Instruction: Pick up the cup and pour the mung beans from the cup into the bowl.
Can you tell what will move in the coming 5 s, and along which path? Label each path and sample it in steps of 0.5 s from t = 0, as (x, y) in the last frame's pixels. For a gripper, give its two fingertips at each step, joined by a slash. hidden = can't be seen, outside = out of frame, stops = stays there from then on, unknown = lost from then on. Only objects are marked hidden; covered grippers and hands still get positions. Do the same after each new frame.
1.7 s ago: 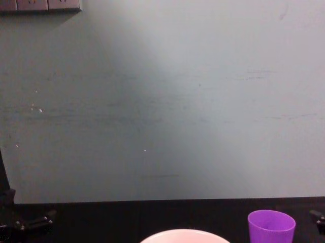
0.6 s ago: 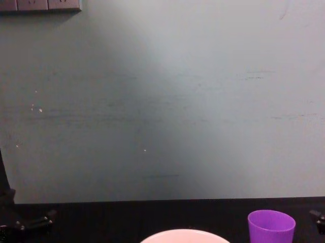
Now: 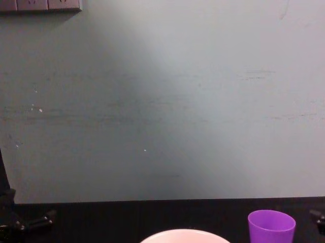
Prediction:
purple plastic cup: (271, 238) (271, 238) (271, 238) (271, 238) (271, 238) (271, 238) (271, 238) (271, 238) (272, 237) (279, 199) (286, 161)
right gripper: (311, 214)/(324, 199) outside outside (287, 242)/(310, 229) (257, 240)/(285, 221) (248, 236)/(278, 218) (245, 233)/(276, 215) (244, 232)/(274, 215) (246, 230)/(272, 218) (252, 189)/(278, 179) (258, 149)/(285, 139)

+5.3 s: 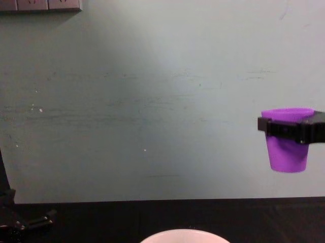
purple plastic cup: (287, 139) (289, 119) (289, 121) stops
right gripper: (259, 124)/(287, 117) (261, 103)/(288, 98) (260, 105)/(288, 100) stops

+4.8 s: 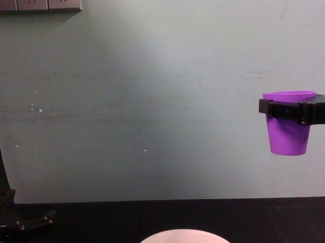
purple plastic cup: (289, 122) (289, 122) (289, 122) (289, 122) (289, 122) (289, 122) (289, 122) (289, 122) (278, 130) (268, 137) (254, 157)
right gripper: (260, 106)/(288, 101) (260, 106)/(288, 101) (260, 106)/(288, 101) (260, 106)/(288, 101) (260, 106)/(288, 101) (260, 106)/(288, 101) (260, 106)/(288, 101) (260, 106)/(288, 101) (250, 115)/(276, 108) (240, 124)/(265, 114) (225, 156)/(249, 132)

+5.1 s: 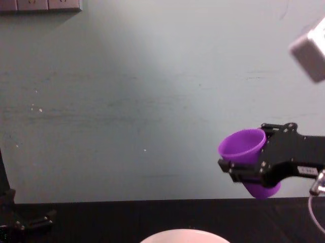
purple plastic cup: (251, 162) (242, 171) (233, 184) (228, 190) (226, 198) (227, 200) (226, 199) (228, 190) (235, 177) (243, 154) (267, 167)
mung beans: hidden hidden hidden hidden (220, 214) (216, 220) (213, 229) hidden hidden hidden hidden
right gripper: (221, 165)/(245, 137) (219, 187)/(231, 144) (214, 205)/(215, 162) (212, 212)/(206, 169) (211, 221)/(198, 178) (212, 224)/(195, 182) (214, 224)/(192, 188) (220, 216)/(194, 184) (224, 202)/(203, 167) (225, 176)/(227, 129) (240, 173)/(259, 137)

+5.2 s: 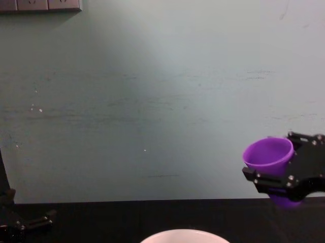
purple plastic cup: (275, 171) (281, 197) (281, 203) (283, 208) (288, 219) (290, 233) (287, 240) (283, 241) stops
right gripper: (244, 173)/(269, 140) (254, 189)/(281, 170) (254, 194)/(282, 176) (256, 199)/(283, 180) (263, 210)/(289, 191) (266, 222)/(292, 206) (264, 232)/(290, 218) (258, 238)/(285, 221) (257, 240)/(284, 223) (256, 242)/(283, 219) (261, 218)/(289, 197)

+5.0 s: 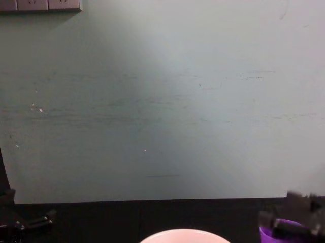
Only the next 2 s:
right gripper: (261, 218)/(289, 197) (307, 168)/(319, 154) outside outside outside

